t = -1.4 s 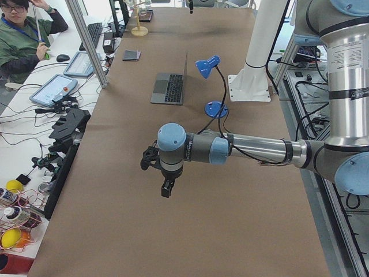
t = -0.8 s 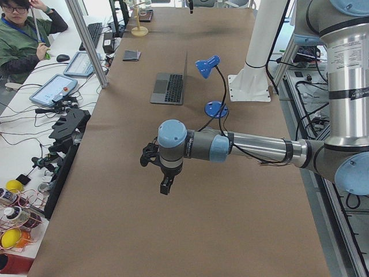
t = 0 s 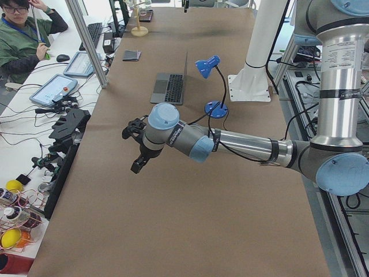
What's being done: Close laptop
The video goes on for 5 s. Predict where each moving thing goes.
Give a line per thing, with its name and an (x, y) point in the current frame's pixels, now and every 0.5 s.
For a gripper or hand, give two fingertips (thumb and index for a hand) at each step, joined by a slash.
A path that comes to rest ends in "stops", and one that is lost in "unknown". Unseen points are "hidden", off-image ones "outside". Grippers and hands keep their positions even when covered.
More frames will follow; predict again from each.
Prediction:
left gripper: (134, 173)/(134, 171) (139, 155)/(139, 153) (144, 137)/(144, 135) (153, 119)/(153, 117) (166, 101)/(166, 99) (176, 87)/(176, 86) (178, 87)/(178, 85) (178, 86)/(179, 85) (178, 85)/(178, 84) (176, 84)/(177, 83) (172, 84)/(172, 83)
right gripper: (185, 13)/(186, 12) (185, 17)/(186, 16) (185, 21)/(186, 21) (188, 26)/(190, 26) (196, 31)/(198, 30) (203, 38)/(204, 37) (205, 49)/(206, 48) (200, 51)/(201, 50) (194, 52)/(195, 51) (189, 53)/(190, 52) (184, 53)/(185, 53)

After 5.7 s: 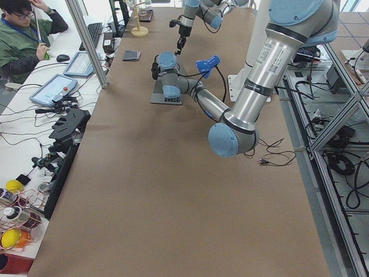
left gripper: (165, 83)/(166, 82) (159, 80)/(160, 79) (157, 83)/(157, 82) (156, 89)/(157, 88) (156, 96)/(157, 94) (159, 99)/(159, 98) (157, 97)/(158, 96) (152, 93)/(153, 92) (146, 106)/(147, 104) (139, 136)/(141, 135) (137, 162)/(140, 161)
right gripper: (178, 54)/(179, 54) (173, 58)/(175, 57) (170, 61)/(171, 60) (168, 63)/(169, 63) (165, 66)/(167, 65) (165, 68)/(166, 67) (164, 64)/(166, 64) (161, 55)/(162, 54) (165, 42)/(166, 41) (176, 26)/(177, 26) (183, 14)/(184, 14)

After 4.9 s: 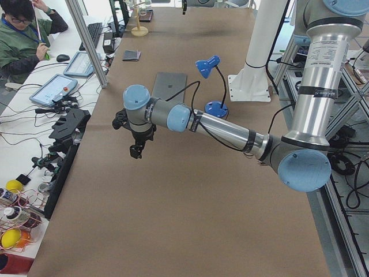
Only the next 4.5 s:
left gripper: (135, 159)/(137, 157) (145, 173)/(147, 171) (154, 188)/(156, 186) (164, 202)/(166, 201) (164, 201)/(167, 199) (164, 199)/(167, 197) (164, 197)/(166, 196) stops
human hand on the left: (34, 5)/(32, 2) (34, 5)/(31, 2) (33, 6)/(31, 2) (33, 6)/(31, 2) (32, 6)/(29, 2) (32, 6)/(28, 2) (32, 5)/(29, 2) (34, 6)/(32, 3) (41, 9)/(41, 6) (45, 11)/(46, 7)

